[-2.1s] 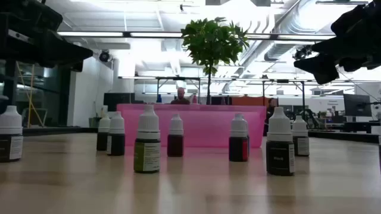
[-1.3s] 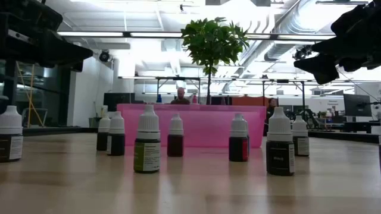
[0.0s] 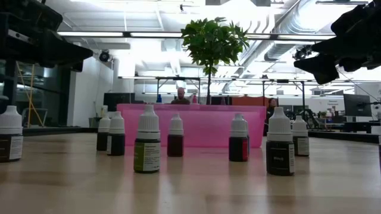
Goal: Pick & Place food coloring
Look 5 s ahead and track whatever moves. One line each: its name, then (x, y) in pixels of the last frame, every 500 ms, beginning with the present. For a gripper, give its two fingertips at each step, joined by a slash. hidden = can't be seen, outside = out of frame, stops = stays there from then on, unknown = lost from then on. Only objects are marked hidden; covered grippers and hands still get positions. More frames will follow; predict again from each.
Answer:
robot's right gripper: (310, 51)/(293, 65) (309, 51)/(293, 65) (309, 51)/(293, 66) (310, 40)/(294, 56) (298, 1)/(288, 26) outside/(287, 7) outside/(329, 2) outside outside outside/(281, 23) (377, 58)/outside

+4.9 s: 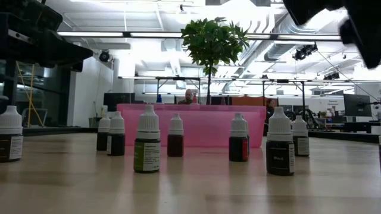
dark food coloring bottle: hidden hidden hidden hidden hidden hidden hidden hidden hidden (365, 100) (290, 53)
robot's right gripper: (376, 47)/(380, 71) outside outside outside/(375, 127) outside outside outside outside outside (379, 109)/(372, 112) (283, 39)/(282, 43)

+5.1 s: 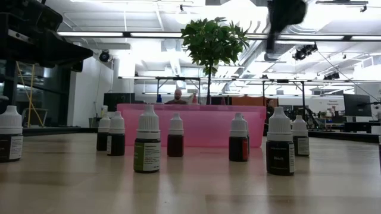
robot's right gripper: (267, 36)/(267, 40) (220, 75)/(223, 76) (224, 115)/(227, 114) (226, 122)/(230, 122) (227, 123)/(231, 123) (229, 131)/(234, 131) (227, 130)/(236, 130) (225, 116)/(239, 117) (247, 74)/(258, 79) (291, 50)/(285, 62) (296, 69)/(283, 76)

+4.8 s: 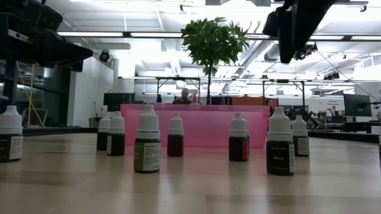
white-labeled food coloring bottle: (300, 137) (300, 137) (300, 137) (300, 137) (300, 137) (300, 135) (295, 107) (270, 60) (251, 74) (234, 87) hidden
robot's right gripper: (298, 54)/(286, 65) (309, 100)/(303, 104) (298, 118)/(318, 117) (284, 136)/(306, 134) (291, 136)/(306, 135) (296, 136)/(302, 135) (290, 103)/(296, 104) (261, 54)/(266, 56) (233, 52)/(236, 54) (235, 87)/(237, 87) (238, 112)/(241, 112)

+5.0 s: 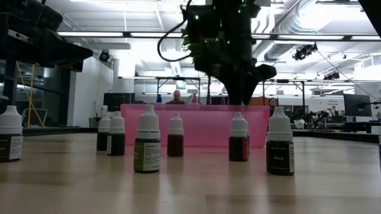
robot's right gripper: (238, 112)/(241, 112) (236, 122)/(240, 121) (236, 123)/(240, 123) (235, 123)/(241, 122) (234, 123)/(242, 122) (238, 118)/(245, 117) (243, 91)/(249, 92) (276, 64)/(282, 67) (354, 33)/(357, 39) outside outside

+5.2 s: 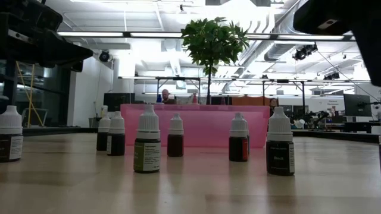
purple food coloring bottle: (380, 147) (380, 147) (380, 147) (380, 147) (380, 147) (380, 147) (377, 134) (349, 99) (287, 60) (237, 53) (218, 78)
robot's right gripper: outside outside/(368, 108) outside/(379, 116) outside outside outside outside (371, 72)/(375, 76) (287, 31)/(290, 34) (232, 54)/(236, 56) (213, 91)/(217, 92)

